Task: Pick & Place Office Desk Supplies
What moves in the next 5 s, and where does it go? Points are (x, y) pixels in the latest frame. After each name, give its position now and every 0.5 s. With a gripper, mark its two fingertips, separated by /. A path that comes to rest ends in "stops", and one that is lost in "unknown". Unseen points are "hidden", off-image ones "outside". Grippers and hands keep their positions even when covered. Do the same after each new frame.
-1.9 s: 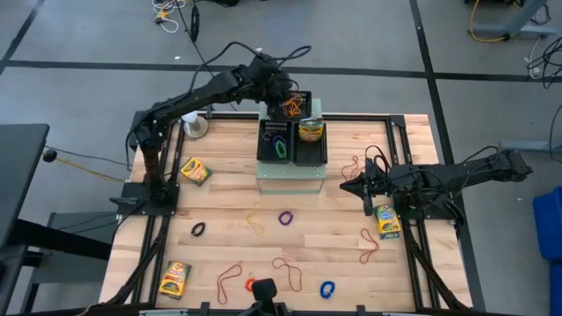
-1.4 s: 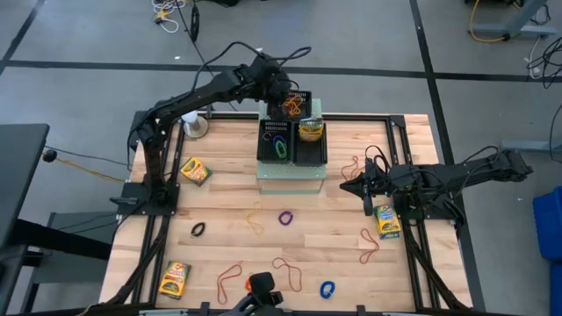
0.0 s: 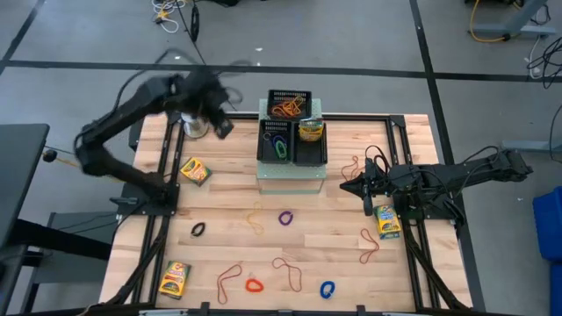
yellow crayon box: (196, 171) (196, 171) (196, 171) (196, 171) hidden hidden hidden (201, 174) (201, 174) (203, 176) (207, 185)
robot's left gripper: (230, 117)/(230, 117) (215, 161)/(215, 161) (209, 173)/(215, 177) (200, 176)/(208, 180) (201, 175)/(206, 177) (199, 174)/(203, 177) (211, 187)/(211, 187) (219, 206)/(219, 206) (202, 168)/(204, 170) (195, 159)/(203, 164) (203, 174)/(208, 178)

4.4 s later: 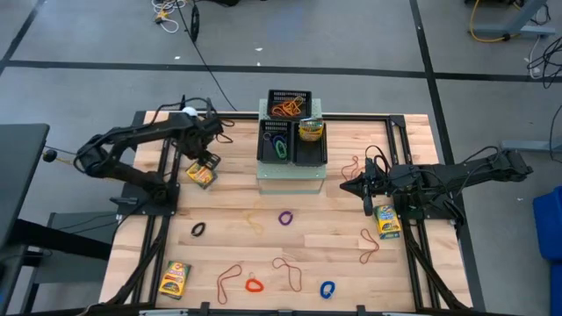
yellow crayon box: (202, 175) (206, 183) (208, 189) (214, 192) (217, 193) (218, 194) (220, 196) (220, 199) (220, 203) (225, 212) (250, 221)
robot's left gripper: (196, 159)/(203, 163) (200, 172)/(206, 176) (198, 178)/(204, 184) (207, 181)/(208, 182) (204, 187)/(204, 188) (204, 182)/(210, 186) (211, 188)/(215, 191) (213, 191)/(213, 191) (214, 194)/(214, 194) (218, 200)/(218, 200) (241, 211)/(241, 211)
robot's right gripper: (340, 187)/(340, 186) (340, 187)/(340, 186) (340, 187)/(340, 186) (340, 187)/(340, 186) (340, 187)/(340, 186) (340, 187)/(340, 186) (340, 187)/(340, 186) (340, 187)/(340, 186) (340, 187)/(340, 186) (340, 187)/(340, 186) (343, 176)/(343, 175)

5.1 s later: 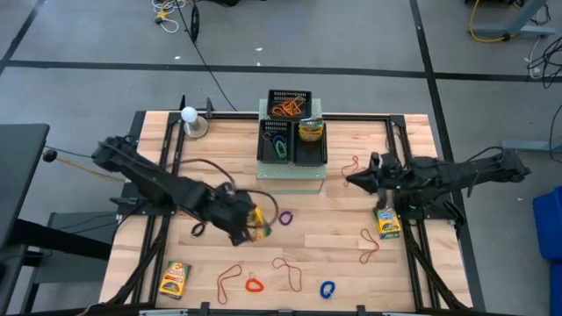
yellow crayon box: (256, 223) (279, 227) (291, 228) (296, 226) (297, 226) (297, 226) (297, 226) (296, 225) (297, 223) (303, 198) (305, 153)
robot's left gripper: (247, 214)/(247, 214) (273, 219)/(273, 219) (285, 218)/(285, 218) (288, 215)/(288, 215) (291, 217)/(291, 217) (292, 218)/(292, 218) (292, 219)/(292, 219) (294, 220)/(294, 220) (284, 223)/(286, 229) (267, 215)/(267, 215) (265, 195)/(265, 195)
robot's right gripper: (347, 179)/(347, 178) (353, 183)/(353, 183) (352, 188)/(352, 187) (339, 213)/(339, 207) (332, 224)/(332, 213) (313, 229)/(315, 214) (303, 228)/(305, 218) (299, 223)/(300, 217) (300, 224)/(300, 218) (311, 206)/(311, 198) (312, 150)/(314, 143)

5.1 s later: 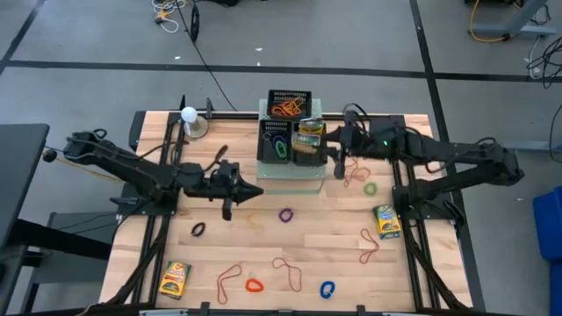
robot's left gripper: (263, 192)/(263, 192) (263, 182)/(263, 183) (263, 175)/(263, 175) stops
robot's right gripper: (312, 146)/(314, 139) (315, 144)/(316, 138) (313, 147)/(314, 140) (313, 144)/(315, 135) (313, 144)/(315, 134) (311, 143)/(315, 133) (319, 134)/(324, 123) (313, 155)/(313, 154) (306, 156)/(306, 155) (310, 146)/(311, 145) (307, 152)/(308, 152)

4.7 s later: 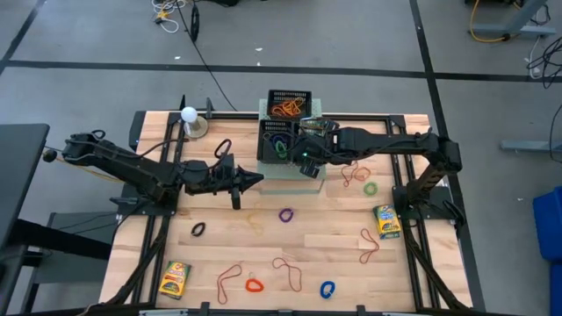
robot's left gripper: (263, 176)/(263, 177) (263, 177)/(263, 178) (263, 178)/(263, 178) (263, 178)/(263, 178) (263, 179)/(263, 179) (259, 194)/(259, 194) (243, 213)/(243, 214) (245, 220)/(247, 222) (251, 219)/(253, 221) (254, 209)/(255, 212) (258, 214)/(259, 216)
robot's right gripper: (310, 145)/(311, 144) (308, 151)/(308, 151) (309, 146)/(309, 145) (309, 143)/(309, 142) (308, 149)/(308, 148) (317, 178)/(317, 178) (334, 197)/(335, 196) (344, 207)/(344, 207) (358, 220)/(358, 220) (369, 243)/(373, 241) (374, 244)/(379, 242)

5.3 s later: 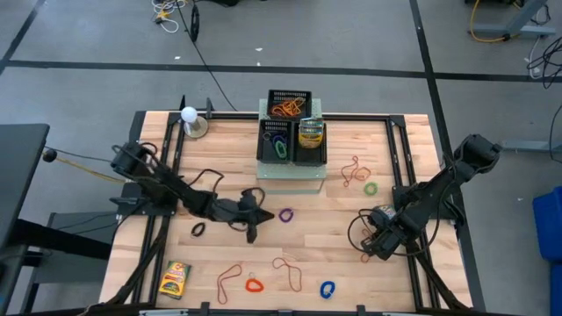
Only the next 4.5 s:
red rubber band: (367, 246) (364, 243) (354, 223) (327, 155) (289, 97) (284, 105) stops
robot's left gripper: (274, 216)/(274, 216) (274, 210)/(274, 211) (254, 193)/(254, 193) (243, 185)/(243, 185) (233, 176)/(233, 176) (231, 161)/(231, 161) (230, 152)/(230, 153) (234, 165)/(234, 165) (241, 194)/(241, 194) (247, 207)/(247, 207)
robot's right gripper: (376, 242)/(378, 241) (372, 244)/(372, 244) (355, 216)/(355, 216) (327, 144)/(327, 144) (294, 91)/(294, 91) (290, 98)/(290, 97) (292, 96)/(295, 88) (324, 90)/(325, 90) (347, 131)/(347, 130) (346, 162)/(346, 162)

